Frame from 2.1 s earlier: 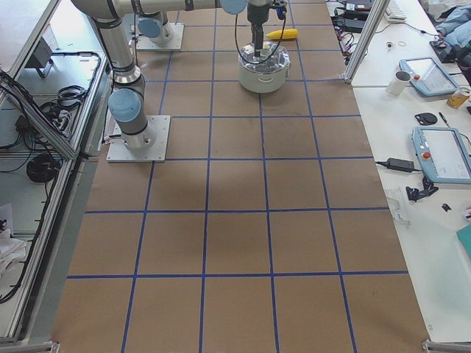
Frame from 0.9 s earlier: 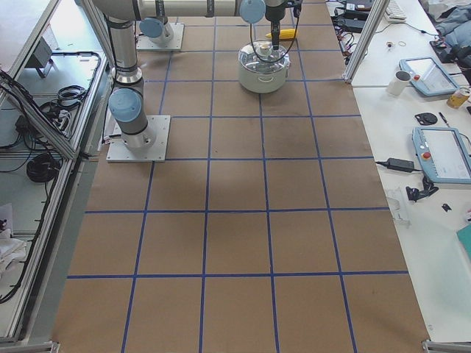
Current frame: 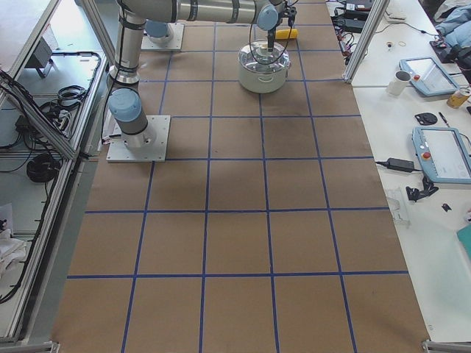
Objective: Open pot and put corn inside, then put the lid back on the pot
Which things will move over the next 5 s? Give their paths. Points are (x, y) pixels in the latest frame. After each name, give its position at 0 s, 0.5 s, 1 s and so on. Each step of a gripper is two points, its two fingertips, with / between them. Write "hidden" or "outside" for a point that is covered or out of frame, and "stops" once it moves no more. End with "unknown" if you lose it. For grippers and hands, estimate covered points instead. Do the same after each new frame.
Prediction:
glass pot lid: (264, 57) (264, 57) (264, 57) (264, 57) (264, 57) (264, 54) (265, 52) (266, 52) (272, 68) (279, 83) (278, 88)
yellow corn cob: (283, 34) (283, 34) (283, 29) (285, 21) (286, 12) (286, 9) (286, 7) (284, 8) (276, 24) (267, 40) (264, 51)
robot's left gripper: (281, 13)/(282, 22) (281, 25)/(282, 34) (280, 31)/(280, 39) (280, 34)/(281, 37) (283, 17)/(284, 22) (281, 8)/(282, 12) (281, 9)/(281, 12) (281, 11)/(282, 15) (278, 19)/(279, 23) (267, 41)/(268, 44) (262, 57)/(262, 60)
robot's right gripper: (272, 38)/(271, 51) (269, 41)/(268, 54) (268, 44)/(266, 56) (266, 48)/(265, 59) (267, 46)/(265, 57) (267, 48)/(265, 56) (267, 48)/(266, 55) (268, 39)/(267, 46) (279, 46)/(279, 54) (282, 70)/(284, 79) (281, 79)/(283, 88)

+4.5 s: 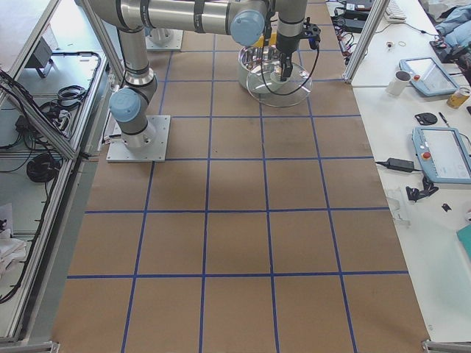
glass pot lid: (279, 84) (278, 88) (277, 91) (277, 88) (277, 86) (279, 78) (275, 67) (270, 57) (267, 51) (266, 53) (264, 54)
yellow corn cob: (267, 40) (264, 51) (262, 60) (263, 64) (265, 69) stops
robot's left gripper: (267, 42)/(268, 45) (261, 57)/(262, 60) (260, 60)/(260, 63) (260, 63)/(260, 66) (259, 57)/(260, 65) (257, 41)/(258, 51) (267, 9)/(268, 19) outside/(266, 3) outside outside outside
robot's right gripper: (282, 70)/(284, 80) (281, 79)/(283, 88) (280, 79)/(282, 89) (280, 78)/(282, 88) (280, 74)/(282, 84) (282, 67)/(282, 76) (281, 54)/(281, 62) (275, 45)/(274, 52) (268, 41)/(267, 48) (267, 43)/(266, 50) (267, 45)/(266, 52)

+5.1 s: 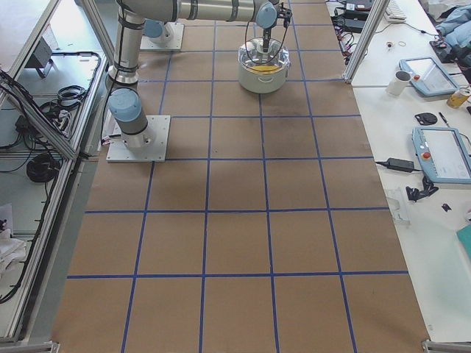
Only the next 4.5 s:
robot's right gripper: (266, 45)/(266, 52) (267, 47)/(266, 53) (266, 47)/(266, 53) (266, 48)/(265, 54) (268, 47)/(267, 53) (269, 45)/(268, 54) (276, 37)/(277, 50) (272, 36)/(274, 51) stops

